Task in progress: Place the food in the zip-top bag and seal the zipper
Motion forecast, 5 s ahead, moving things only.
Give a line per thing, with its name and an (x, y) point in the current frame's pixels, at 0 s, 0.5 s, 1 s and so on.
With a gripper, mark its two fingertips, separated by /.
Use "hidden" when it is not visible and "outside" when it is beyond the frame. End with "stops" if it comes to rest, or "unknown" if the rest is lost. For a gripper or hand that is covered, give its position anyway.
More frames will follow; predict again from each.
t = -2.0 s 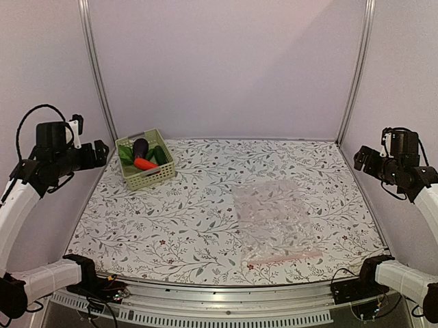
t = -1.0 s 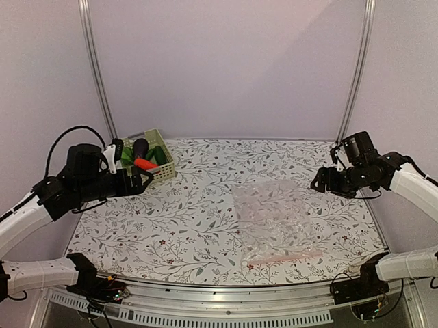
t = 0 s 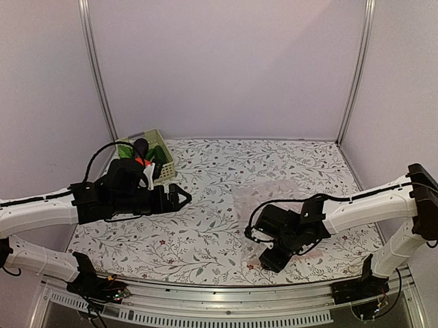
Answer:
clear zip-top bag with pink zipper: (274, 221) (287, 227) (282, 232) (269, 224) (252, 198) (232, 218) (238, 220) (238, 221) (235, 222) (232, 225) (233, 234)
robot's left gripper: (169, 203)/(191, 198) (170, 202)/(191, 197) (179, 208)/(199, 201) (185, 198)/(204, 197) (176, 138)/(192, 156) (202, 140)/(202, 168) (218, 158)/(212, 183) (223, 165)/(220, 178) (221, 170)/(220, 171) (224, 170)/(224, 170) (228, 186)/(228, 186)
robot's right gripper: (264, 266)/(274, 254) (260, 259)/(262, 257) (243, 246)/(243, 246) (231, 234)/(231, 234) (241, 183)/(241, 183) (249, 184)/(249, 184) (247, 190)/(247, 190) (247, 193)/(247, 193) (247, 194)/(247, 194) (251, 179)/(260, 172) (238, 158)/(247, 153)

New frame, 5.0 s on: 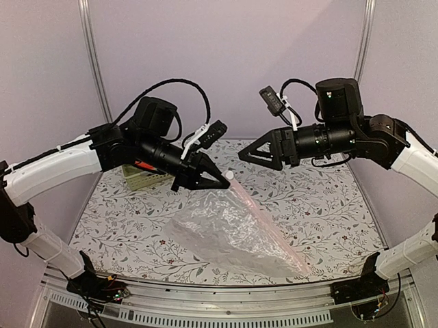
clear zip-top bag with pink zipper: (233, 234) (233, 235) (234, 232) (233, 231) (232, 229) (231, 223) (228, 218) (225, 211) (221, 204) (213, 193) (205, 188)
robot's left gripper: (228, 185)/(228, 185) (229, 185)/(229, 185) (228, 182)/(228, 182) (228, 181)/(228, 181) (227, 179)/(227, 179) (224, 174)/(224, 174) (220, 165)/(220, 165) (216, 156)/(216, 156) (210, 149)/(210, 149) (200, 140)/(200, 140) (189, 130)/(189, 130)
robot's right gripper: (240, 157)/(250, 152) (225, 172)/(231, 167) (227, 174)/(229, 172) (227, 174)/(228, 173) (228, 174)/(228, 173) (230, 173)/(230, 172) (232, 173)/(233, 172) (234, 173)/(234, 172) (235, 172)/(235, 172) (237, 172)/(237, 172) (241, 173)/(241, 173)

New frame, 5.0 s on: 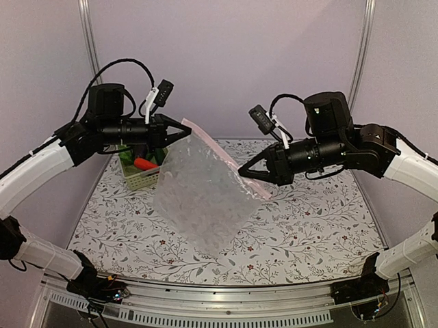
clear zip-top bag with pink zipper: (205, 188) (204, 186) (201, 182) (198, 180) (194, 178) (200, 180) (205, 185) stops
robot's left gripper: (189, 130)/(189, 130) (186, 130)/(186, 130) (179, 126)/(179, 126) (177, 125)/(177, 125) (175, 127)/(175, 127) (184, 138)/(184, 138) (189, 146)/(189, 146) stops
robot's right gripper: (240, 173)/(241, 173) (243, 175)/(244, 174) (248, 176)/(248, 175) (252, 175)/(253, 175) (253, 181)/(258, 176) (252, 171)/(266, 164) (241, 176)/(255, 168) (243, 176)/(259, 168) (242, 176)/(259, 168) (244, 174)/(260, 167) (244, 173)/(261, 166)

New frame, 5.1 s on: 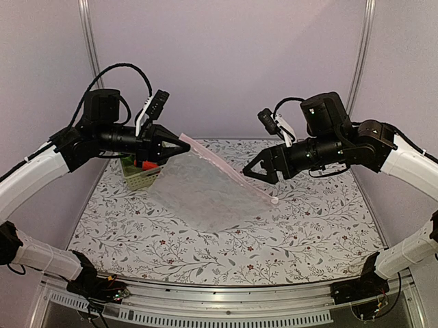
clear zip-top bag with pink zipper: (206, 186) (205, 187) (203, 187) (201, 184) (201, 181) (203, 181) (214, 169) (213, 174) (215, 180) (212, 185) (208, 190)
robot's left gripper: (189, 148)/(189, 148) (189, 148)/(189, 148) (189, 148)/(189, 148) (189, 149)/(189, 149) (189, 149)/(189, 149) (193, 146)/(193, 151) (163, 114)/(182, 120) (205, 158)/(226, 151) (207, 160)/(218, 155) (208, 158)/(215, 155) (208, 159)/(214, 156)
robot's right gripper: (245, 172)/(261, 165) (241, 177)/(256, 170) (239, 181)/(252, 175) (236, 184)/(247, 178) (235, 177)/(239, 174) (233, 172)/(233, 172) (244, 161)/(244, 161) (233, 170)/(233, 170) (228, 175)/(228, 175) (228, 178)/(228, 178) (227, 180)/(227, 180)

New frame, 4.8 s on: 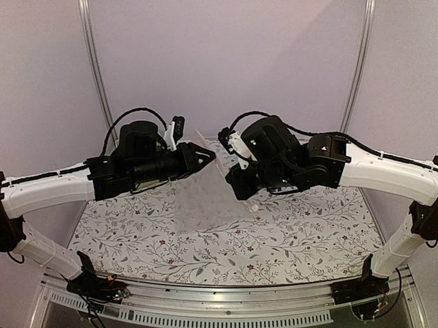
clear zip-top bag with pink zipper: (208, 189) (207, 191) (207, 194) (205, 196) (199, 199) (198, 200) (199, 200) (201, 196) (225, 164) (247, 158) (250, 169)
robot's left gripper: (208, 158)/(214, 155) (209, 162)/(215, 157) (211, 161)/(213, 160) (213, 166)/(213, 166) (210, 173)/(210, 173) (211, 174)/(211, 174) (212, 174)/(212, 174) (212, 172)/(212, 172) (206, 142)/(206, 142) (214, 160)/(223, 160) (214, 179)/(232, 172)
robot's right gripper: (227, 179)/(227, 179) (224, 182)/(224, 182) (226, 182)/(226, 182) (222, 188)/(227, 183) (221, 179)/(245, 167) (218, 177)/(237, 171) (218, 177)/(231, 173) (222, 180)/(225, 179) (256, 142)/(256, 142) (263, 144)/(263, 144) (250, 158)/(250, 158)

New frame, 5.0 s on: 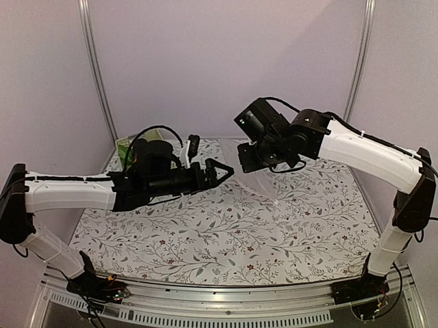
clear zip-top bag with pink zipper: (250, 169) (248, 170) (242, 174) (252, 178) (252, 178) (251, 178) (249, 178) (246, 177) stops
orange toy carrot with green leaves: (140, 161) (140, 161) (140, 161) (140, 161) (140, 161) (140, 161) (140, 161) (139, 164) (140, 164) (140, 146) (138, 111)
robot's left gripper: (215, 179)/(233, 172) (220, 187)/(237, 181) (208, 189)/(209, 189) (217, 184)/(229, 183) (164, 148)/(184, 143) (122, 148)/(141, 142) (125, 159)/(140, 149) (132, 168)/(143, 160) (137, 167)/(145, 160) (128, 147)/(136, 140) (128, 107)/(136, 101)
robot's right gripper: (249, 158)/(249, 158) (247, 158)/(247, 158) (260, 157)/(260, 157) (254, 163)/(254, 163) (252, 163)/(252, 163) (251, 164)/(251, 164) (249, 164)/(249, 164) (246, 164)/(246, 164) stops

